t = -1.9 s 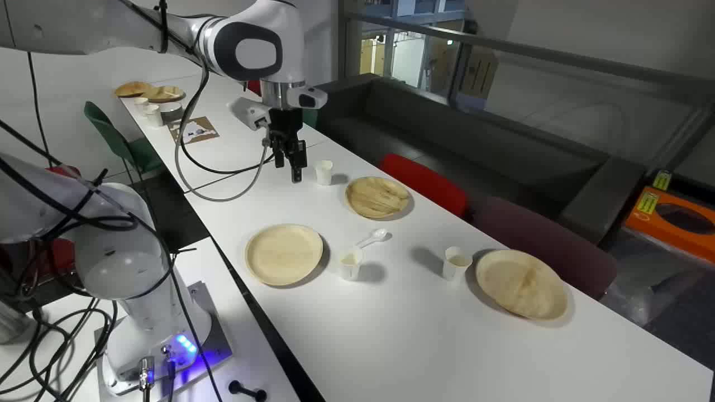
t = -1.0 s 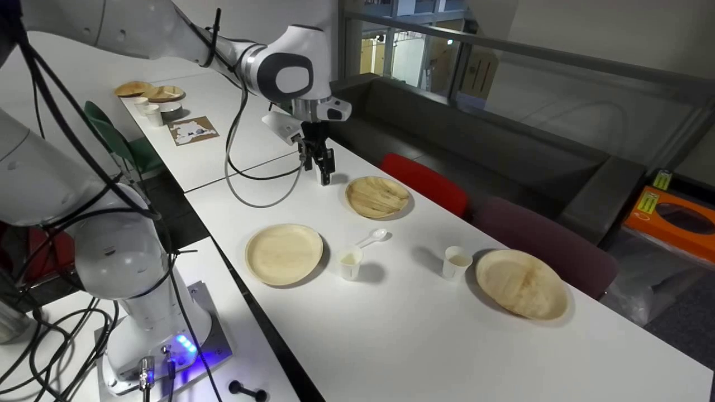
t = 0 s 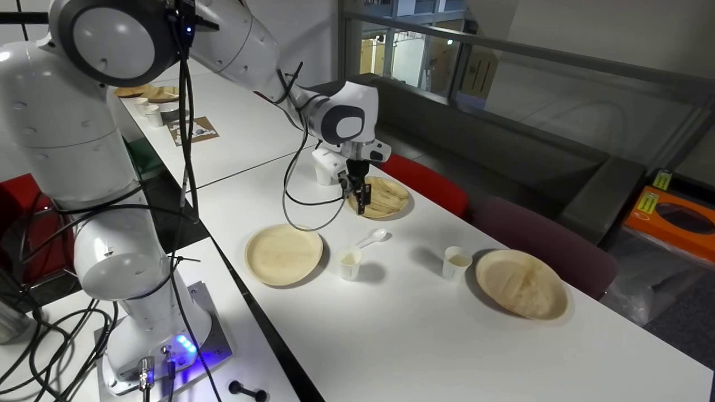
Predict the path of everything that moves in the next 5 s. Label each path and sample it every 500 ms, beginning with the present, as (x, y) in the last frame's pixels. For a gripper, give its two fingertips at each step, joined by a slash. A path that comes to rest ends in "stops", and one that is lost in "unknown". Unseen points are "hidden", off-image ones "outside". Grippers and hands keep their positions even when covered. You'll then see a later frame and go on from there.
gripper: (361, 214)/(346, 199) (360, 217)/(346, 202) (365, 232)/(351, 217) (367, 236)/(355, 220) (371, 236)/(360, 221) (375, 239)/(364, 223) (374, 239)/(364, 224) (373, 238)/(366, 228) stops

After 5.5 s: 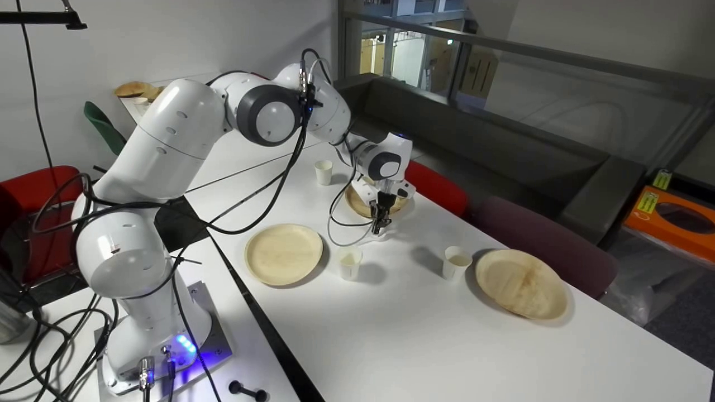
gripper: (376, 235)/(375, 233) (377, 235)/(375, 233) (378, 233)/(377, 232) (369, 234)/(369, 233) (382, 224)/(382, 224) (392, 232)/(391, 232) (394, 235)/(394, 234) (394, 235)/(395, 233) (392, 239)/(396, 229) (394, 236)/(395, 232) (395, 234)/(396, 232)

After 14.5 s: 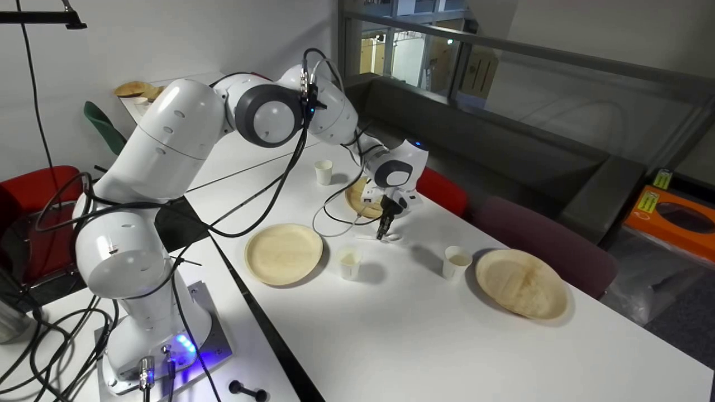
white plastic spoon: (383, 237) (383, 237) (384, 237) (384, 237) (383, 235) (383, 228) (379, 215) (369, 214) (358, 218) (347, 222) (326, 227)
gripper: (379, 240)/(380, 236) (379, 239)/(380, 237) (380, 239)/(380, 237) (380, 238)/(380, 237) (381, 237)/(381, 235) (381, 231)/(381, 230) (377, 218)/(377, 217) (371, 201)/(371, 200) (360, 200)/(360, 199) (346, 225)/(345, 224) (322, 232)/(321, 231)

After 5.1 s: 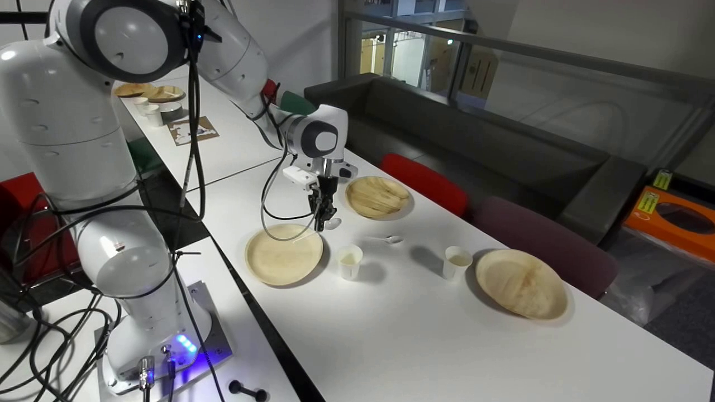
white plastic spoon: (323, 228) (312, 233) (300, 240) (290, 252) (290, 258) (290, 259) (290, 259) (292, 258) (292, 258) (292, 255) (292, 251)
gripper: (320, 232)/(319, 231) (309, 237)/(308, 236) (295, 238)/(295, 237) (284, 258)/(283, 256) (286, 266)/(282, 256) (288, 268)/(282, 254) (285, 264)/(284, 260) (286, 261)/(286, 260) (286, 261)/(286, 260) (285, 258)/(285, 257) (287, 253)/(287, 252)

